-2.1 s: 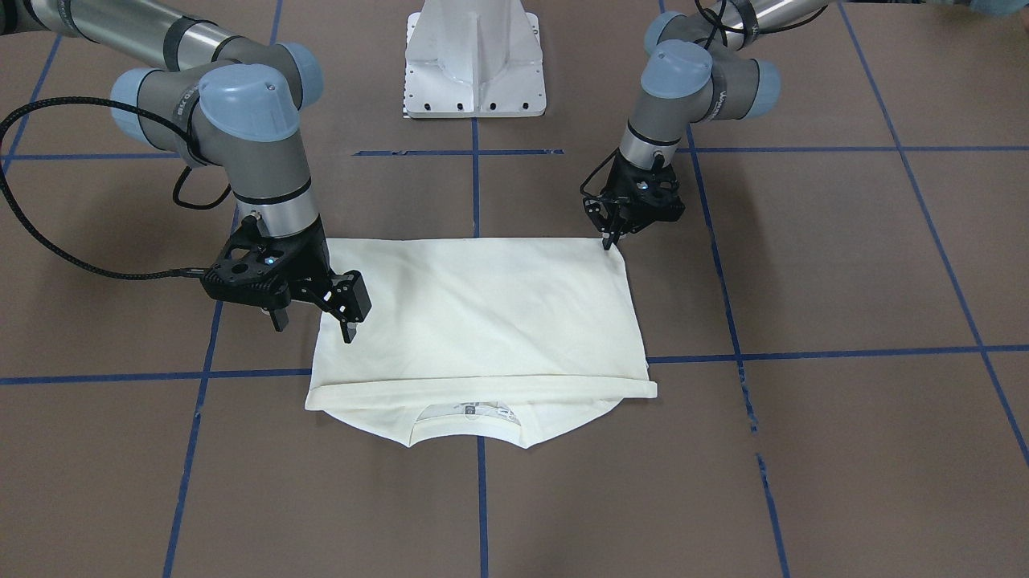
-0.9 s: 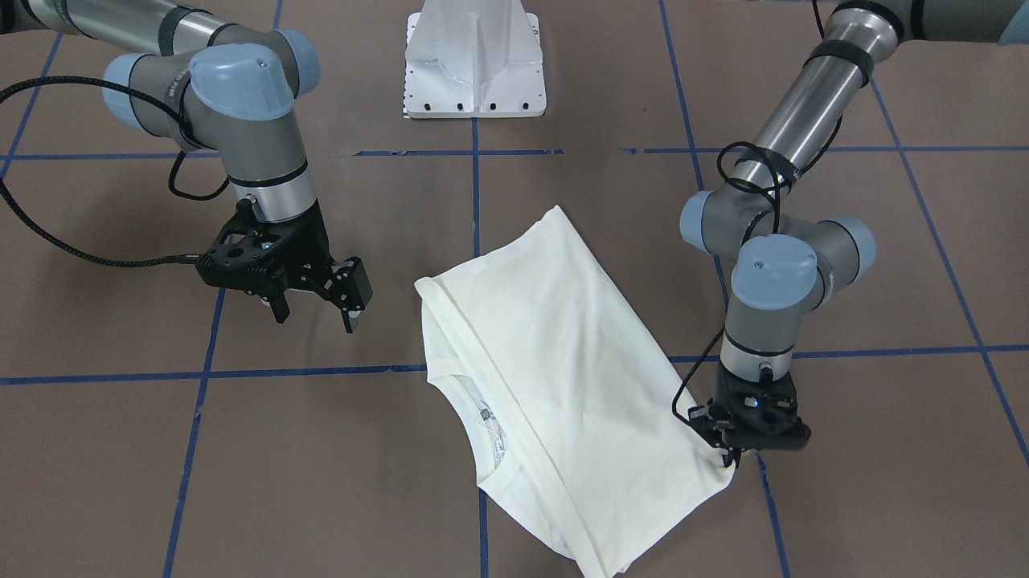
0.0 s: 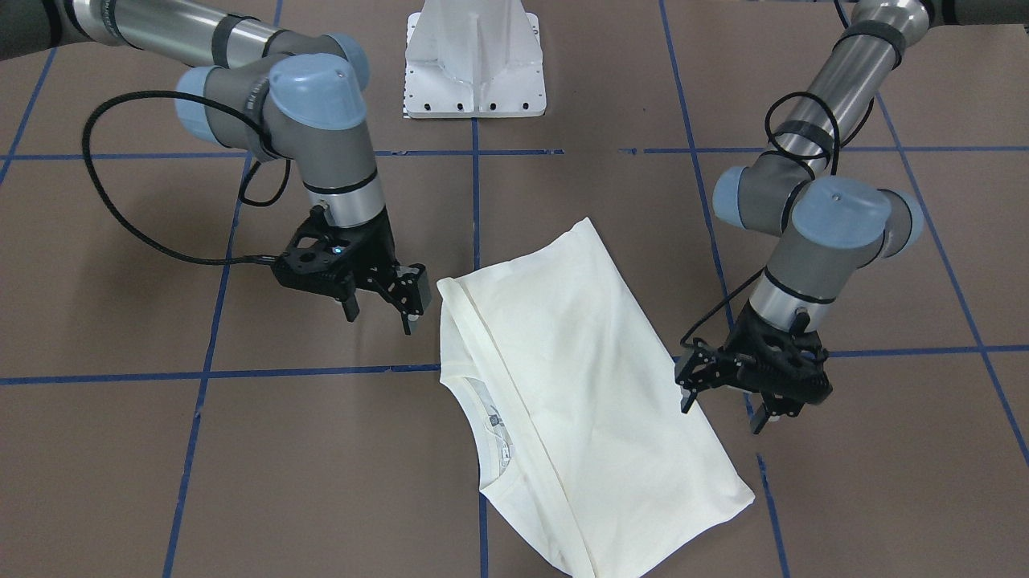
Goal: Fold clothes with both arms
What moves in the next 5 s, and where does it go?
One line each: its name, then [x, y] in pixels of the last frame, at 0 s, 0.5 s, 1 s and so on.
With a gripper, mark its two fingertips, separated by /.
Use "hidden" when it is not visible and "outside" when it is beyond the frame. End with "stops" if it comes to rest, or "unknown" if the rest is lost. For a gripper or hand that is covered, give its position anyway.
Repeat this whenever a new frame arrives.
white t-shirt: [582, 411] [582, 411] [582, 411] [582, 411] [582, 411] [582, 411] [582, 411] [534, 379] [511, 359] [491, 340] [478, 328]
robot's left gripper: [747, 433]/[687, 415] [717, 364]/[657, 342] [702, 352]/[644, 331] [706, 350]/[649, 329] [707, 350]/[650, 329] [708, 350]/[651, 330] [713, 347]/[656, 327] [712, 345]/[655, 325] [711, 345]/[654, 324] [712, 345]/[655, 324] [724, 324]/[666, 305]
robot's right gripper: [406, 327]/[350, 315] [459, 356]/[416, 344] [467, 351]/[436, 343] [464, 346]/[437, 339] [458, 343]/[435, 338] [452, 342]/[434, 337] [443, 334]/[443, 334] [417, 283]/[417, 283] [380, 223]/[380, 223] [388, 213]/[364, 211] [409, 193]/[354, 198]

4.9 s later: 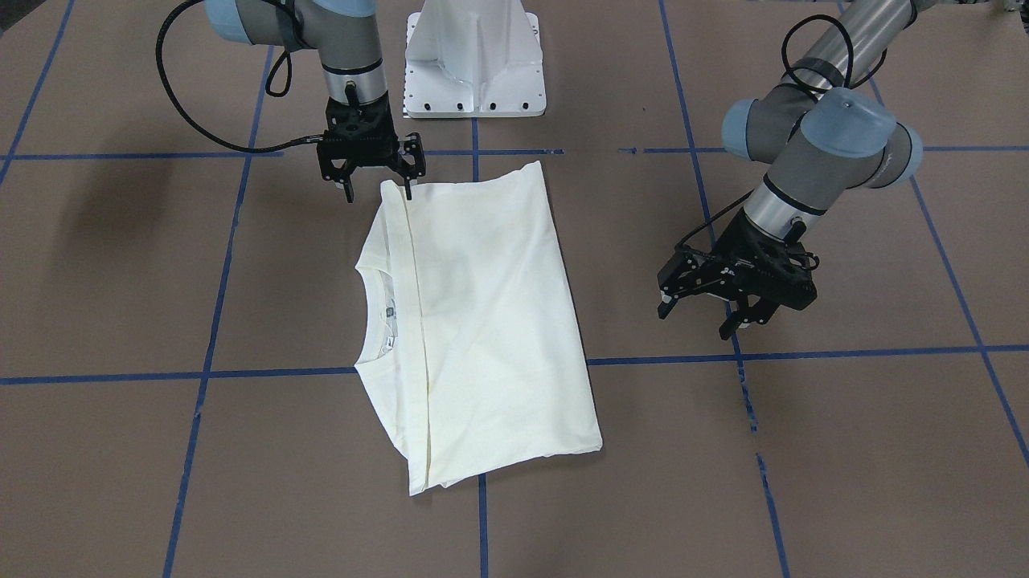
robot's left gripper: [719, 336]/[662, 316] [737, 284]/[678, 267] [744, 270]/[684, 253] stops
robot's right gripper: [406, 198]/[354, 200] [416, 184]/[362, 194] [435, 173]/[382, 187] [451, 170]/[400, 190] [449, 165]/[403, 187] [444, 164]/[407, 186] [420, 176]/[388, 197] [400, 187]/[379, 201] [383, 200]/[382, 201] [374, 199]/[370, 202] [364, 188]/[343, 193]

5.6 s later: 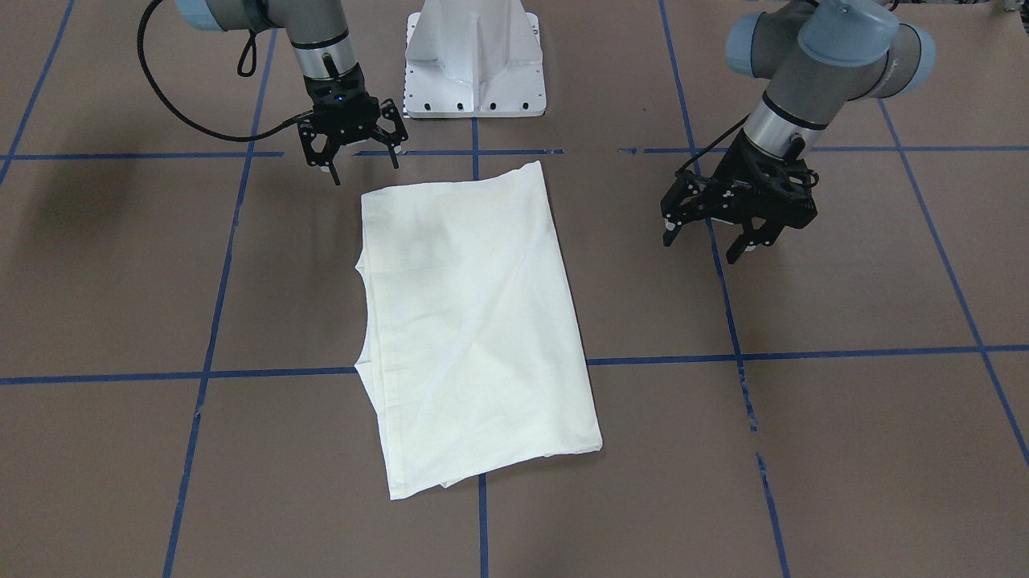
robot's left gripper: [725, 260]/[667, 244] [646, 201]/[596, 190] [588, 168]/[556, 169] [562, 163]/[538, 167] [549, 168]/[526, 173] [551, 173]/[528, 178] [542, 177]/[520, 181] [541, 178]/[521, 182] [529, 179]/[528, 179] stops
robot's right gripper: [393, 168]/[340, 183] [387, 164]/[339, 179] [365, 183]/[320, 191] [356, 194]/[312, 201] [356, 195]/[312, 202] [356, 195]/[312, 202] [355, 196]/[311, 202] [354, 199]/[310, 205] [355, 209]/[314, 211] [379, 221]/[347, 212] [391, 206]/[359, 190]

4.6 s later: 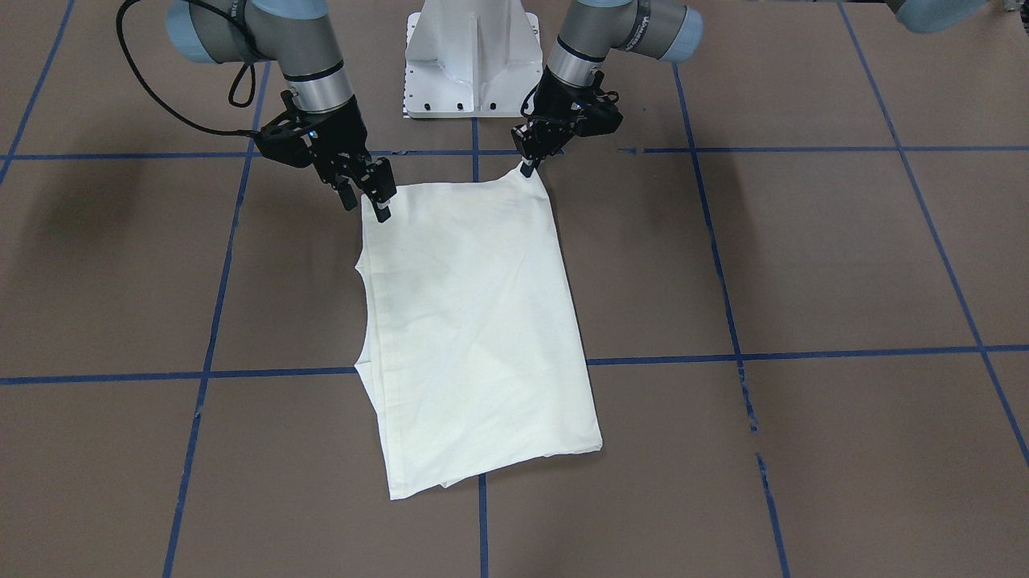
white t-shirt: [473, 329] [473, 329] [473, 329] [473, 329] [473, 329] [473, 328] [473, 327] [475, 303] [481, 248] [486, 230] [491, 260]
robot's left gripper: [526, 176]/[525, 176] [527, 177]/[526, 177] [527, 179]/[526, 179] [527, 178]/[526, 178] [526, 177]/[526, 178] [526, 177]/[525, 177] [526, 176]/[525, 176] [525, 127]/[524, 127] [546, 58]/[545, 58] [555, 117]/[554, 117] [575, 194]/[574, 194]
robot's right gripper: [383, 220]/[352, 209] [391, 204]/[360, 188] [399, 199]/[369, 181] [400, 206]/[373, 188] [401, 208]/[376, 190] [401, 208]/[386, 197] [397, 203]/[395, 202] [404, 165]/[402, 163] [391, 90]/[389, 89] [409, 143]/[406, 142] [420, 224]/[418, 222]

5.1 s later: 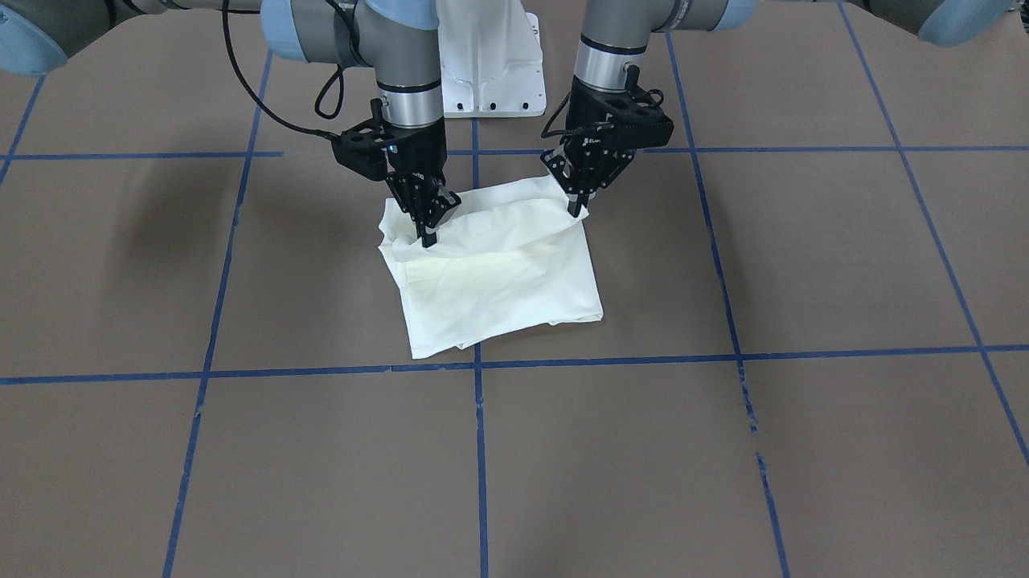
robot's left gripper: [577, 213]/[575, 214] [586, 266]/[584, 266] [593, 294]/[591, 294] [604, 287]/[570, 288] [628, 264]/[569, 260] [628, 263]/[570, 258] [627, 262]/[569, 257] [607, 254]/[554, 243] [587, 235]/[544, 225] [563, 232]/[562, 231] [583, 228]/[582, 228]
robot's right gripper: [426, 242]/[424, 241] [428, 283]/[426, 281] [426, 305]/[424, 304] [451, 305]/[419, 292] [472, 277]/[420, 267] [449, 310]/[396, 299] [411, 373]/[356, 355] [400, 383]/[340, 366] [397, 378]/[337, 362] stops

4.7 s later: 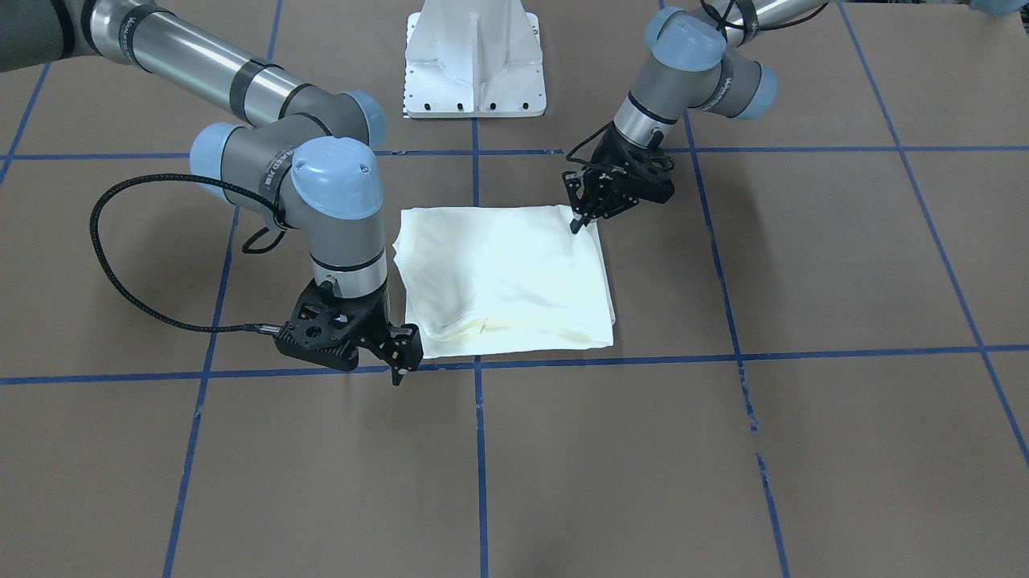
white t-shirt: [505, 281] [514, 274] [519, 269] stops
robot's left gripper: [574, 232]/[573, 232] [580, 221]/[579, 221] [580, 213]/[579, 212] [598, 194]/[565, 184] [594, 185]/[552, 173] [562, 185]/[526, 177] [575, 192]/[533, 184] [585, 196]/[543, 191] [583, 187]/[540, 180] [621, 165]/[569, 152] [812, 196]/[744, 177]
robot's right gripper: [394, 378]/[334, 361] [390, 376]/[330, 359] [390, 375]/[330, 358] [391, 372]/[331, 355] [389, 370]/[329, 354] [388, 368]/[328, 352] [387, 367]/[327, 352] [388, 367]/[328, 351] [387, 361]/[326, 347] [308, 331]/[239, 328] [37, 318]/outside

